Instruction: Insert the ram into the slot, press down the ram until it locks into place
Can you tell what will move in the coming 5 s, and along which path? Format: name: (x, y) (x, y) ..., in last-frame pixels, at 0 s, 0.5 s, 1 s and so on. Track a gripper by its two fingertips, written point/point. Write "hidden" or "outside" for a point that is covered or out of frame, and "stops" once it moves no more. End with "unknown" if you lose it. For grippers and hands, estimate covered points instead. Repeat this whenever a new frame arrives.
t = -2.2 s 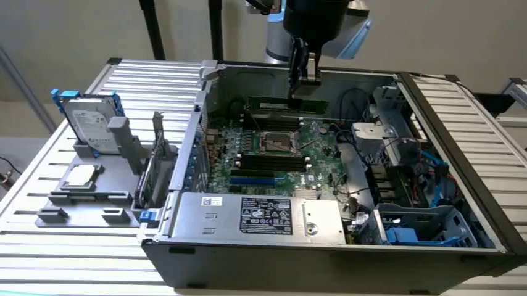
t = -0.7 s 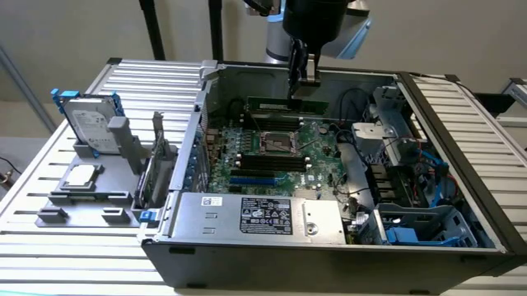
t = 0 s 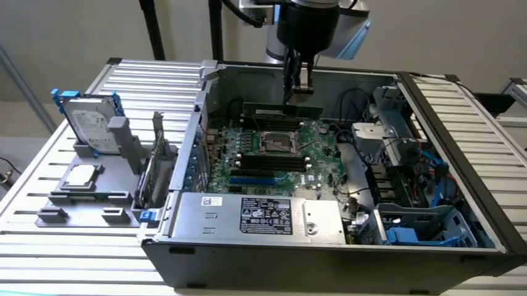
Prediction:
green RAM stick: (282, 111) (281, 115) (280, 119) (279, 122) (278, 126) (278, 129) (277, 133) (277, 137) (277, 140) (276, 144) (276, 148)
black robot gripper: (290, 112)/(290, 109) (288, 115)/(288, 112) (286, 119)/(286, 116) (286, 123)/(286, 119) (285, 127)/(285, 123) (285, 130)/(285, 127) (284, 134)/(284, 131) (283, 137)/(283, 134) (283, 141)/(283, 138) (282, 145)/(282, 141) (282, 148)/(282, 145)

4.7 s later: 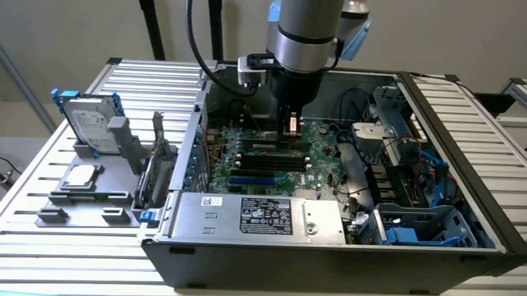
green RAM stick: (276, 146) (276, 150) (276, 153) (275, 155) (275, 155) stops
black robot gripper: (282, 146)/(282, 143) (282, 150)/(282, 147) (281, 153)/(281, 150) (281, 155)/(281, 152) stops

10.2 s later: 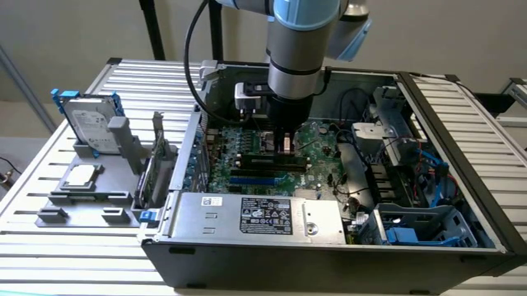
black robot gripper: (278, 162)/(278, 159) (278, 162)/(278, 159) (278, 162)/(278, 159) (278, 162)/(278, 159) (278, 162)/(278, 159) (278, 162)/(278, 159) (278, 163)/(278, 158) (279, 159)/(279, 152) (280, 153)/(280, 146) (281, 149)/(281, 142) (281, 148)/(281, 143)

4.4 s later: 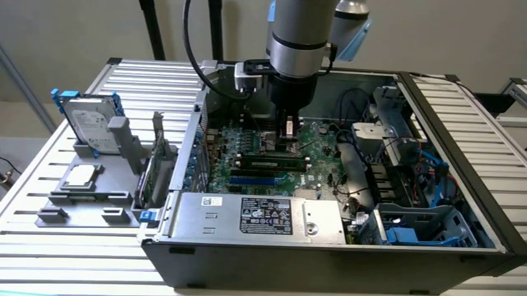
black robot gripper: (281, 149)/(281, 142) (281, 148)/(281, 143) (281, 148)/(281, 144) (280, 148)/(280, 145) (280, 149)/(280, 146) (279, 149)/(279, 146) (278, 150)/(278, 147) (277, 153)/(277, 151) (277, 156)/(277, 153) stops

